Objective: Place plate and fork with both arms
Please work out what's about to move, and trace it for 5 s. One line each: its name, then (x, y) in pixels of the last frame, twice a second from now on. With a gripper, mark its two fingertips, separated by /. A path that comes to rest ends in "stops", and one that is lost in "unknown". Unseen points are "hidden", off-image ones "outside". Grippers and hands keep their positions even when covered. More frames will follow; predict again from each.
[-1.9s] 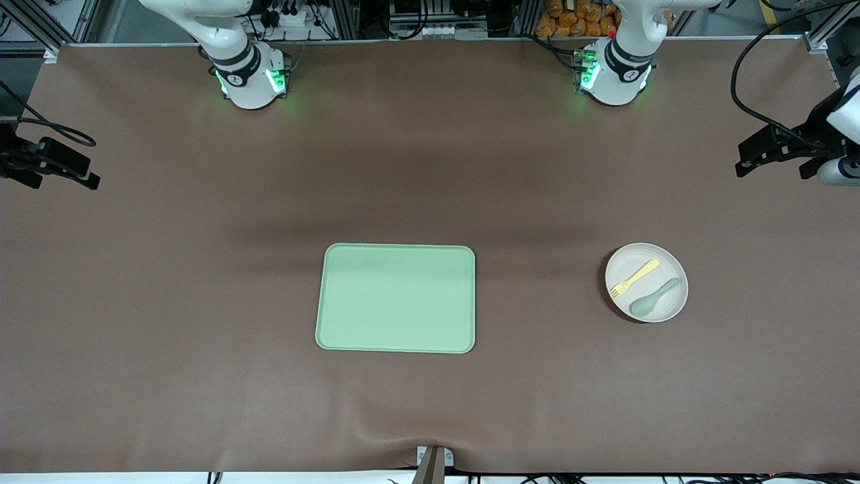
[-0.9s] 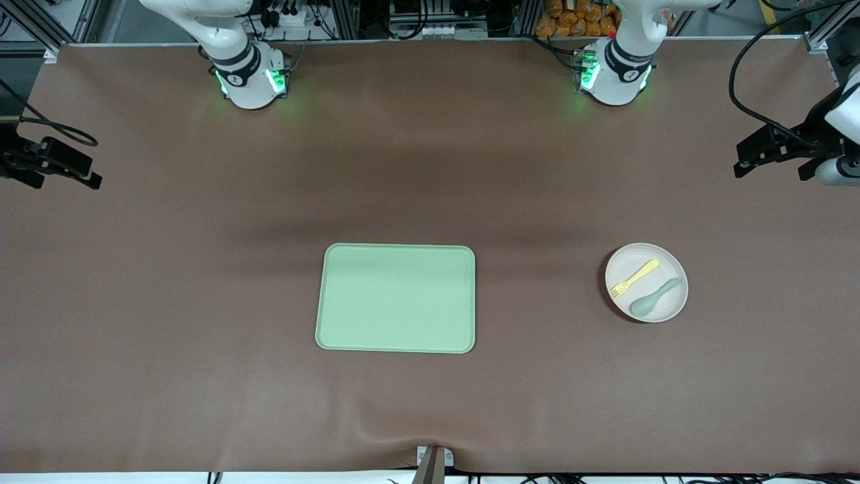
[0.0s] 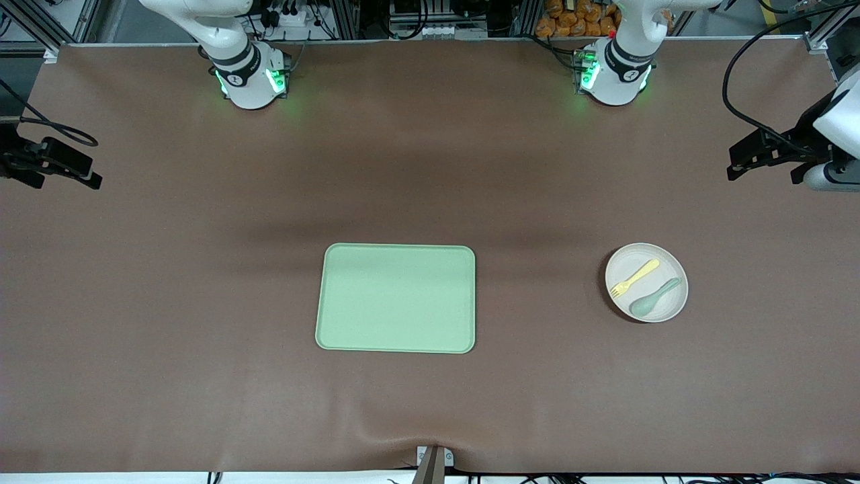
round beige plate: (646, 282) (646, 282) (646, 282) (646, 282) (646, 282) (646, 282) (646, 282) (646, 282) (644, 284) (638, 288) (629, 294)
yellow fork: (636, 277) (636, 277) (636, 277) (636, 277) (636, 277) (636, 277) (636, 277) (636, 277) (633, 279) (624, 286) (616, 293)
green spoon: (654, 298) (654, 298) (654, 298) (654, 298) (654, 298) (654, 298) (654, 298) (654, 298) (652, 300) (646, 305) (639, 308)
robot's left gripper: (731, 176)/(789, 178) (730, 176)/(788, 179) (719, 211)/(774, 215) (713, 266)/(761, 277) (684, 299)/(724, 312) (670, 298)/(705, 315) (668, 299)/(693, 312) (668, 302)/(683, 309) (669, 303)/(677, 307) (670, 305)/(675, 307) (663, 306)/(665, 307)

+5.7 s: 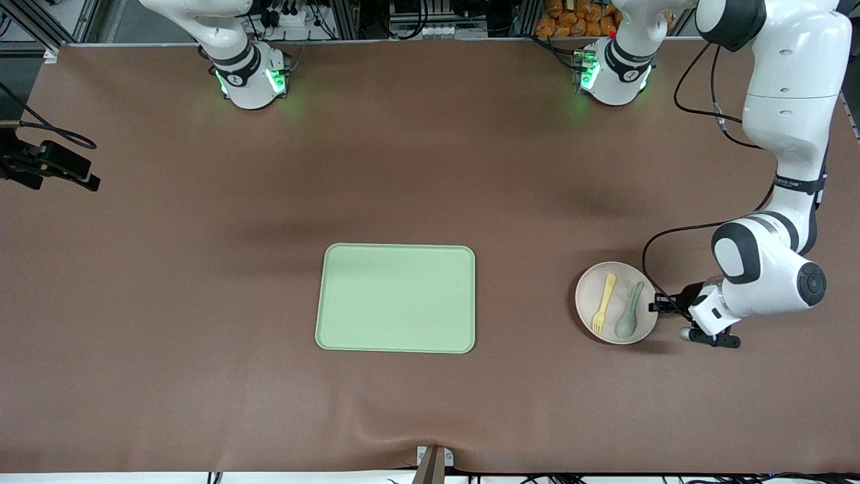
round beige plate: (617, 302) (610, 308) (602, 312) (588, 315) (546, 312) (484, 295) (454, 292) (434, 297) (425, 300) stops
yellow fork: (603, 302) (596, 309) (589, 314) (576, 318) (534, 314) (472, 299) (443, 297) (424, 302) (416, 304) stops
green spoon: (629, 312) (623, 315) (618, 318) (604, 320) (564, 316) (502, 300) (472, 295) (452, 298) (443, 301) stops
robot's left gripper: (651, 309)/(653, 309) (644, 311)/(646, 311) (638, 310)/(639, 310) (626, 314)/(627, 314) (584, 309)/(586, 309) (520, 290)/(522, 290) (490, 283)/(492, 283) (466, 288)/(468, 287) (459, 288)/(461, 288) (460, 289)/(462, 289) (455, 296)/(473, 292)
robot's right gripper: (43, 184)/(96, 186) (43, 184)/(96, 186) (42, 184)/(96, 186) (42, 184)/(95, 186) (40, 184)/(93, 186) (39, 184)/(92, 186) (40, 185)/(93, 187) (38, 186)/(91, 188) (34, 187)/(86, 190) (52, 199)/(103, 202) (72, 208)/(121, 209)

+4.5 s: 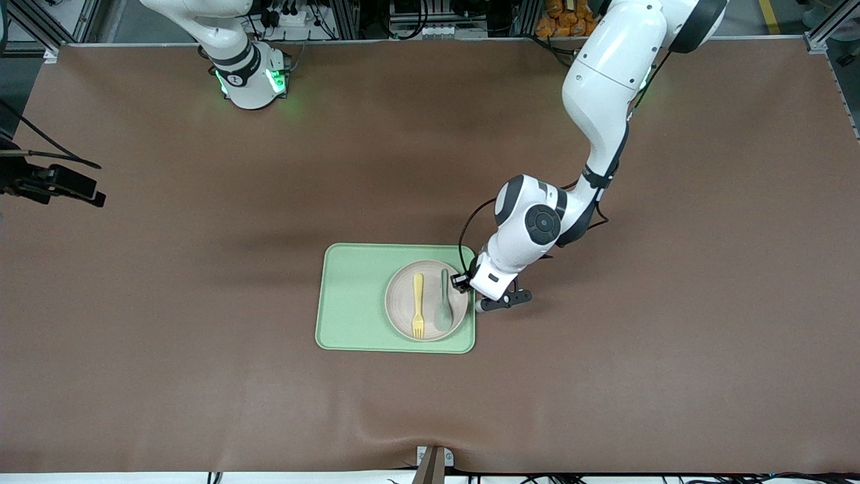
robot's left gripper: (460, 289)/(462, 289) (456, 295)/(471, 291) (475, 303)/(509, 296) (549, 289)/(590, 282) (633, 232)/(682, 229) (699, 178)/(757, 179) (742, 136)/(803, 138) (760, 131)/(821, 130) (757, 151)/(816, 150) (731, 151)/(790, 153) (725, 150)/(785, 152)
robot's right gripper: (51, 198)/(101, 201) (70, 207)/(119, 209) (112, 232)/(158, 230) (208, 279)/(253, 273) (304, 315)/(345, 307) (357, 314)/(394, 307) (387, 306)/(414, 301) (392, 305)/(418, 299) (397, 303)/(422, 297) (398, 302)/(421, 297) (405, 298)/(425, 293)

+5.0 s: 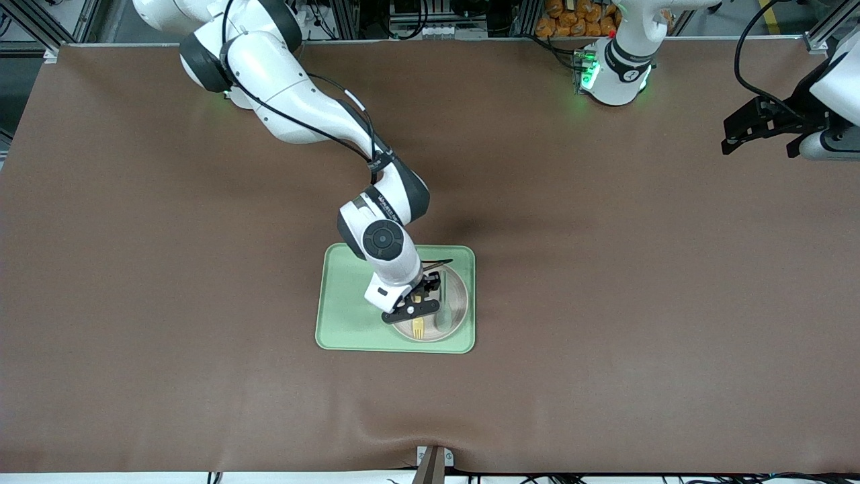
yellow fork: (418, 305) (417, 306) (417, 307) (413, 309) (398, 314) (368, 321) (361, 316) stops
robot's left gripper: (726, 150)/(785, 152) (731, 147)/(791, 148) (737, 145)/(797, 146) (737, 145)/(797, 146) (748, 144)/(808, 144) stops
robot's right gripper: (404, 298)/(425, 293) (409, 299)/(418, 296) (408, 300)/(416, 298) (410, 300)/(418, 298) (393, 304)/(401, 303) (361, 310)/(369, 309) (356, 305)/(363, 304) (343, 306)/(371, 301) (318, 307)/(357, 302) (264, 320)/(308, 314) (180, 308)/(227, 302)

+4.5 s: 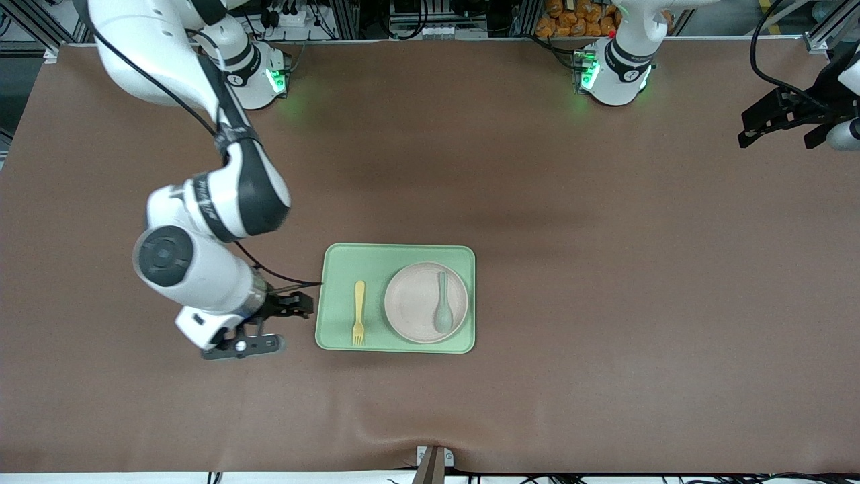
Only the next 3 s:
robot's right gripper: (258, 320)/(302, 314) (174, 306)/(222, 300) (99, 266)/(151, 261) (76, 215)/(128, 213) (85, 188)/(136, 185) (77, 193)/(129, 191) (59, 209)/(114, 206)

